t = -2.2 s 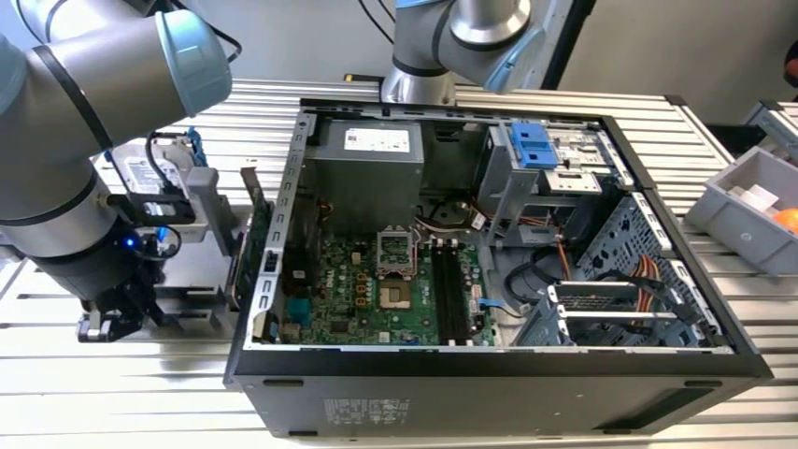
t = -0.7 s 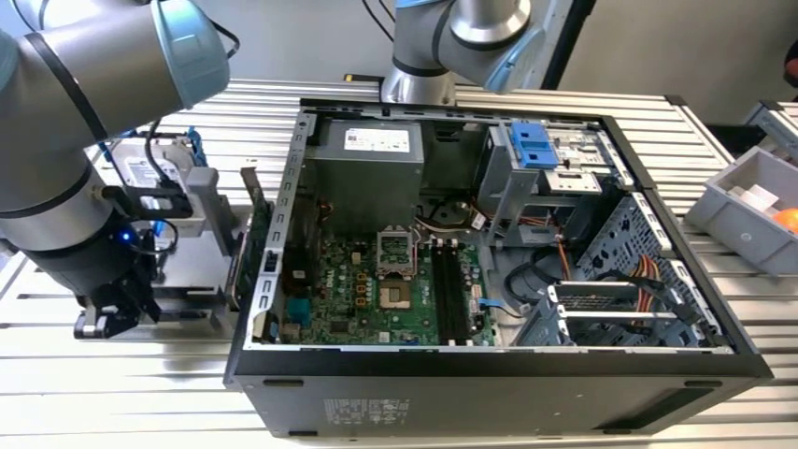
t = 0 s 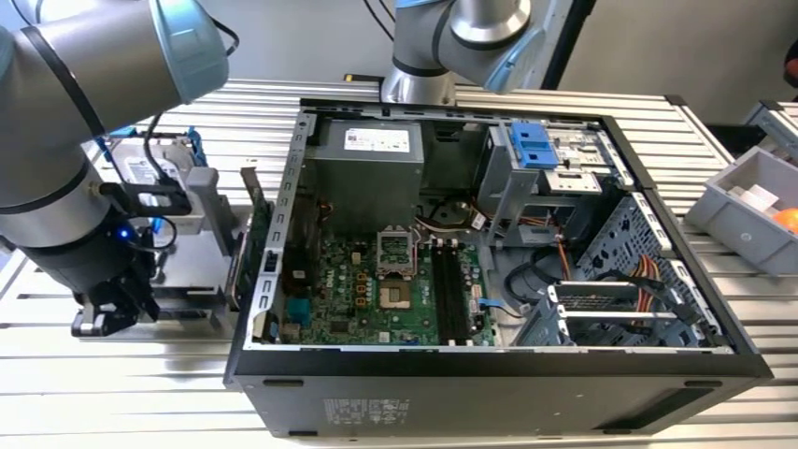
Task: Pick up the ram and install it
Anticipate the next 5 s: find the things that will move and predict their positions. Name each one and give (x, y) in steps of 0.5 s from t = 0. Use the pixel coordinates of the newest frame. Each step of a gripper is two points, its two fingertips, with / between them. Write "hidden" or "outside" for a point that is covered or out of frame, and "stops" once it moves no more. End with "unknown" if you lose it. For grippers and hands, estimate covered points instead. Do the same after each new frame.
RAM stick: (145, 317) (143, 314) (141, 312) (139, 309) (137, 306) (134, 303) (133, 300) (131, 297) (129, 295) (127, 293) (125, 290)
gripper: (148, 317)/(148, 317) (147, 315)/(147, 315) (145, 313)/(145, 313) (143, 310)/(143, 310) (140, 307)/(140, 307) (138, 304)/(138, 304) (136, 301)/(136, 301) (133, 298)/(133, 298) (132, 296)/(132, 296) stops

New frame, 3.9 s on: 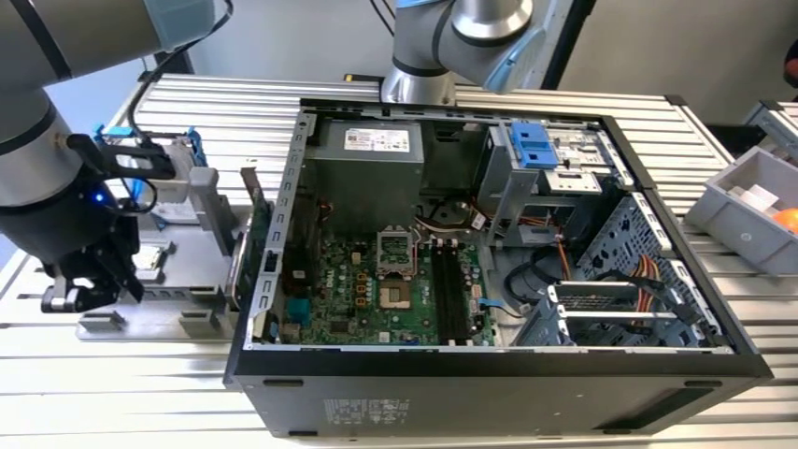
RAM stick: (130, 296) (128, 293) (125, 291) (123, 288) (121, 286) (118, 282) (115, 278) (112, 275) (108, 271) (106, 267) (103, 263)
gripper: (132, 297)/(132, 297) (130, 295)/(130, 295) (129, 293)/(129, 293) (126, 290)/(126, 290) (124, 287)/(124, 287) (121, 283)/(121, 283) (119, 280)/(119, 280) (116, 276)/(116, 276) (113, 273)/(113, 273) (110, 269)/(110, 269) (106, 265)/(106, 265)

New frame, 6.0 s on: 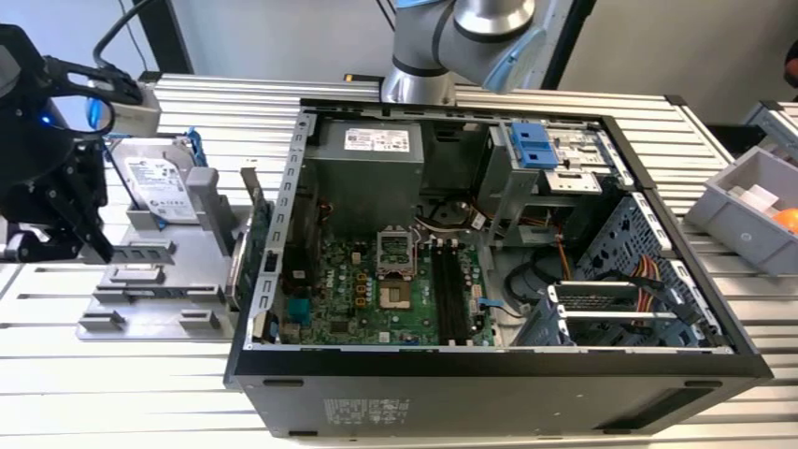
RAM stick: (98, 254) (95, 251) (91, 247) (88, 244) (84, 240) (81, 236) (78, 232) (74, 229) (71, 225) (69, 221) (66, 217)
gripper: (100, 257)/(100, 257) (98, 254)/(98, 254) (95, 250)/(95, 250) (92, 247)/(92, 247) (88, 243)/(88, 243) (85, 239)/(85, 239) (82, 235)/(82, 235) (78, 231)/(78, 231) (75, 227)/(75, 227) (72, 223)/(72, 223) (69, 220)/(69, 220)

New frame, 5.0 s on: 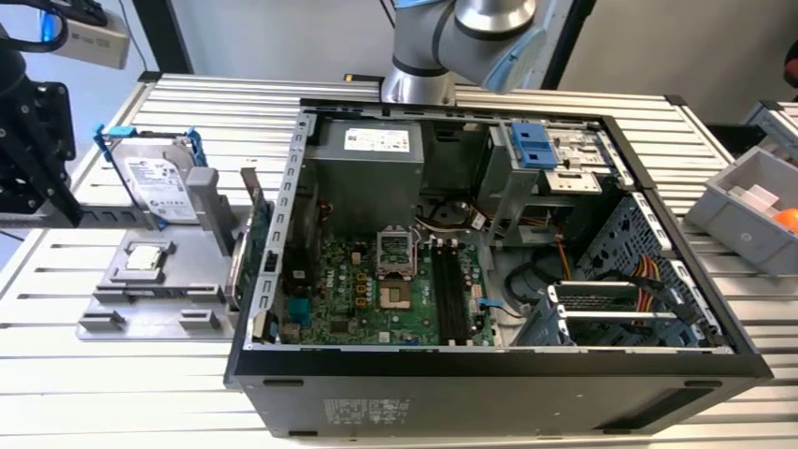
RAM stick: (66, 217) (64, 215) (63, 213) (64, 213) (66, 213) (68, 212) (70, 212) (73, 212) (75, 212) stops
gripper: (69, 220)/(69, 220) (66, 217)/(66, 217) (66, 216)/(66, 216) (67, 216)/(67, 216) (73, 216)/(73, 216) (74, 216)/(74, 216) (73, 214)/(73, 214) (72, 214)/(72, 214) (75, 214)/(75, 214) (82, 214)/(82, 214) (91, 214)/(91, 214)

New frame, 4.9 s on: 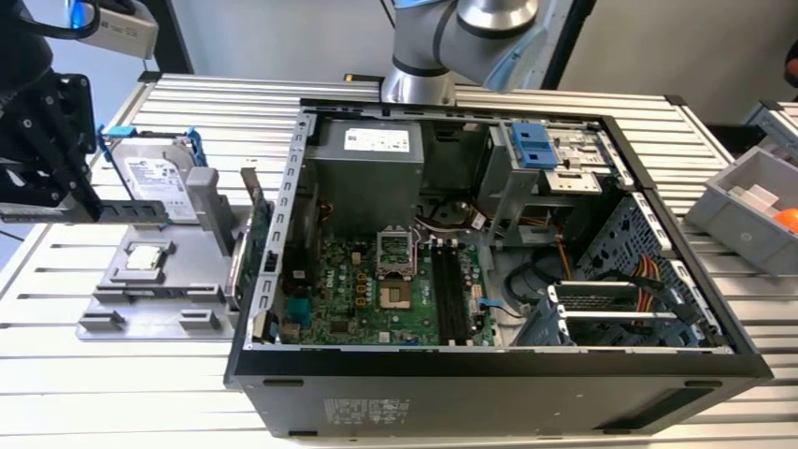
RAM stick: (80, 212) (88, 212) (102, 212) (113, 212) (124, 212) (137, 212) (151, 212) (164, 212) (178, 213) (190, 213) (202, 213)
gripper: (89, 214)/(89, 214) (98, 214)/(98, 214) (110, 214)/(110, 214) (123, 214)/(123, 214) (134, 215)/(134, 215) (146, 215)/(146, 215) (159, 215)/(159, 215) (171, 215)/(171, 215) (183, 215)/(183, 215) (197, 215)/(197, 215) (210, 215)/(210, 215)

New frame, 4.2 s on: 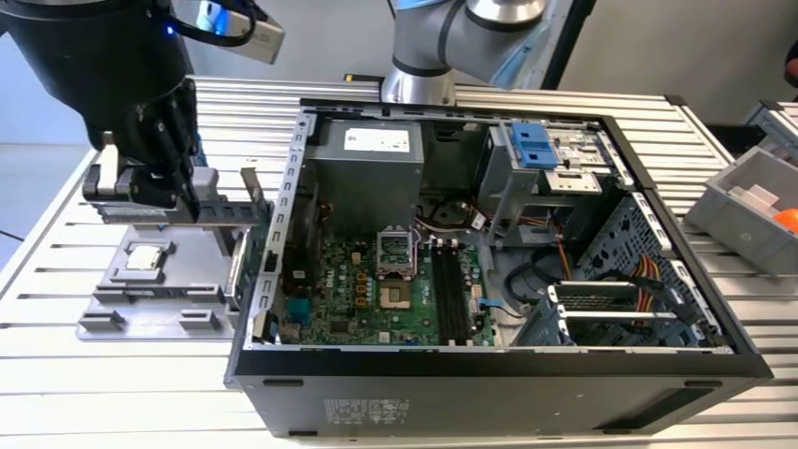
RAM stick: (183, 213) (195, 213) (206, 213) (218, 213) (230, 213) (243, 213) (256, 213) (270, 213) (282, 213) (297, 213) (313, 213)
gripper: (189, 215)/(189, 215) (202, 215)/(202, 215) (215, 215)/(215, 215) (229, 216)/(229, 216) (242, 216)/(242, 216) (256, 216)/(256, 216) (268, 216)/(268, 216) (281, 216)/(281, 216) (294, 216)/(294, 216) (308, 216)/(308, 216) (323, 217)/(323, 217)

